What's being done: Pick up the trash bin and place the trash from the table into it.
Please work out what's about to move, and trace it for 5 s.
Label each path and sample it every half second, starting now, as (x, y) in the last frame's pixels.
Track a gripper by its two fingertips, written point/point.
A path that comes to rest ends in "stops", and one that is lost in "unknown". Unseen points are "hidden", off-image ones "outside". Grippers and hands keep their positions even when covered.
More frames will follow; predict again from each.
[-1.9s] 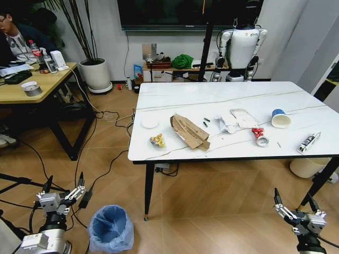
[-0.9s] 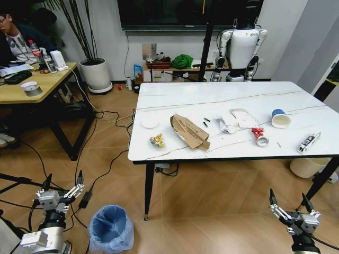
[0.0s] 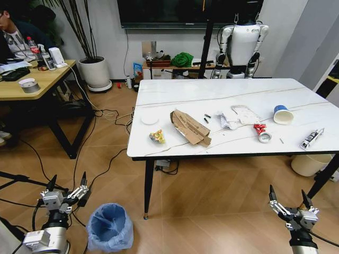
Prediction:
trash bin with blue liner: (110, 228) (109, 227) (108, 226) (107, 224) (106, 223) (105, 222) (104, 221) (103, 219) (102, 218) (101, 216) (99, 215)
crumpled brown cardboard: (190, 128) (191, 125) (191, 121) (192, 116) (192, 112) (193, 108) (194, 103) (194, 99) (195, 94) (196, 89) (197, 83)
robot's left gripper: (57, 177)/(83, 174) (58, 178)/(84, 175) (58, 180)/(84, 177) (58, 181)/(84, 178) (59, 183)/(85, 179) (61, 184)/(86, 181) (62, 188)/(86, 185) (63, 190)/(87, 187) stops
robot's right gripper: (300, 192)/(273, 189) (299, 190)/(273, 187) (300, 190)/(273, 187) (299, 190)/(273, 187) (300, 190)/(273, 186) (296, 190)/(269, 187) (291, 190)/(265, 187) stops

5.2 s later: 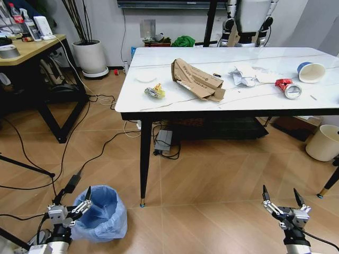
trash bin with blue liner: (99, 214) (98, 213) (97, 212) (96, 211) (96, 211) (96, 211) (96, 211) (96, 211) (98, 212) (105, 213) (118, 218)
crumpled brown cardboard: (197, 80) (198, 75) (199, 70) (199, 67) stops
robot's left gripper: (65, 191)/(89, 188) (66, 190)/(90, 188) (65, 192)/(89, 189) (62, 197)/(86, 193) (53, 210)/(75, 203) (54, 220)/(76, 211) (59, 214)/(78, 206) (67, 211)/(76, 207) (74, 210)/(74, 210) (79, 208)/(79, 208) (94, 204)/(94, 204)
robot's right gripper: (292, 190)/(266, 188) (294, 190)/(268, 188) (289, 190)/(263, 188) (270, 197)/(247, 194) (265, 203)/(243, 200) (261, 200)/(240, 198) (262, 204)/(240, 201) (264, 203)/(242, 201) (268, 202)/(245, 200) (266, 200)/(244, 198) (268, 199)/(245, 198)

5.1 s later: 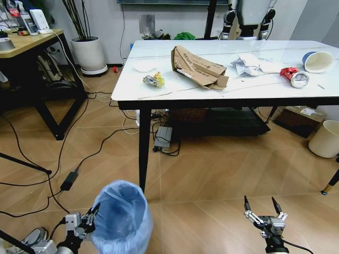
trash bin with blue liner: (121, 220) (125, 216) (129, 212) (134, 211) (139, 211) (141, 211) (141, 211) (142, 212) stops
crumpled brown cardboard: (199, 67) (199, 67) (199, 67) (199, 67) (199, 67) (198, 72) (197, 79) (196, 85) (196, 90) (195, 95) (194, 100)
robot's left gripper: (98, 205)/(98, 205) (105, 199)/(105, 199) (107, 191)/(107, 191) (117, 188)/(117, 188) (119, 187)/(119, 187) (121, 187)/(121, 187) (120, 187)/(120, 187) (121, 187)/(121, 187) (120, 190)/(120, 190) stops
robot's right gripper: (270, 199)/(247, 198) (279, 196)/(255, 197) (282, 197)/(257, 198) (280, 199)/(255, 201) (282, 202)/(256, 203) (282, 202)/(257, 203) (283, 200)/(257, 201) (283, 200)/(258, 201) (285, 200)/(260, 201) stops

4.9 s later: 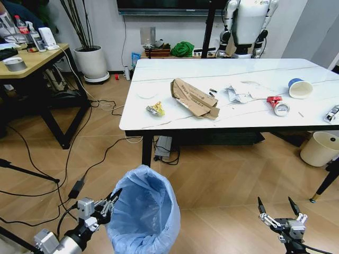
crumpled brown cardboard: (194, 99) (193, 104) (193, 108) (192, 112) (191, 117) (191, 120) (191, 124) (190, 128) (190, 131) (189, 134) (189, 136)

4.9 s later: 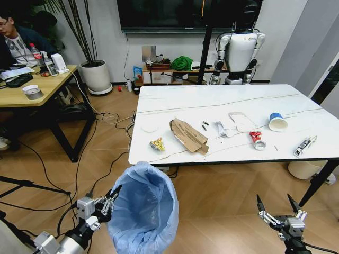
trash bin with blue liner: (143, 209) (143, 208) (149, 222) (147, 223) (145, 222) (144, 220) (143, 217) (142, 215) (142, 214) (143, 214) (146, 213)
crumpled brown cardboard: (189, 136) (189, 136) (189, 136) (189, 136) (189, 136) (189, 136) (189, 136) (189, 136) (192, 134) (189, 135) (197, 126)
robot's left gripper: (120, 188)/(120, 188) (121, 184)/(121, 184) (132, 197)/(132, 197) (131, 197)/(131, 197) (128, 196)/(128, 196) (126, 195)/(126, 195) (125, 191)/(125, 191) stops
robot's right gripper: (286, 196)/(260, 197) (289, 195)/(263, 198) (275, 168)/(251, 180) (272, 144)/(250, 152) (245, 141)/(228, 142) (216, 137)/(202, 137) (207, 134)/(194, 133) (202, 138)/(190, 138) (199, 139)/(193, 139) (196, 138)/(195, 138) (205, 131)/(205, 131)

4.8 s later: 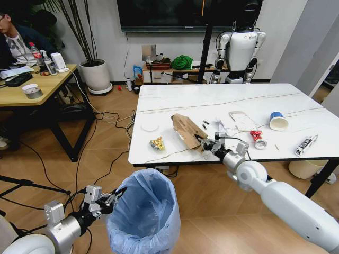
trash bin with blue liner: (144, 214) (149, 213) (154, 214) (158, 215) (165, 215) (171, 214) (171, 215) (166, 215) (161, 216) stops
crumpled brown cardboard: (190, 133) (207, 115) (189, 133) (172, 165) (175, 175) (171, 171) (159, 167) (156, 174) (156, 182) (155, 180) (154, 178)
robot's left gripper: (125, 189)/(125, 189) (132, 188)/(132, 188) (134, 192)/(135, 192) (139, 187)/(139, 187) (146, 183)/(146, 183) (155, 182)/(155, 182) (153, 183)/(153, 183) (145, 183)/(145, 183) (143, 182)/(143, 182) (142, 181)/(142, 181) (141, 180)/(141, 180)
robot's right gripper: (198, 135)/(197, 135) (225, 121)/(224, 121) (198, 129)/(197, 129) (188, 164)/(188, 165) (194, 169)/(194, 170) (190, 167)/(190, 168) (171, 159)/(170, 160) (174, 169)/(173, 170) (172, 166)/(169, 179) (174, 162)/(168, 187) (174, 161)/(168, 184)

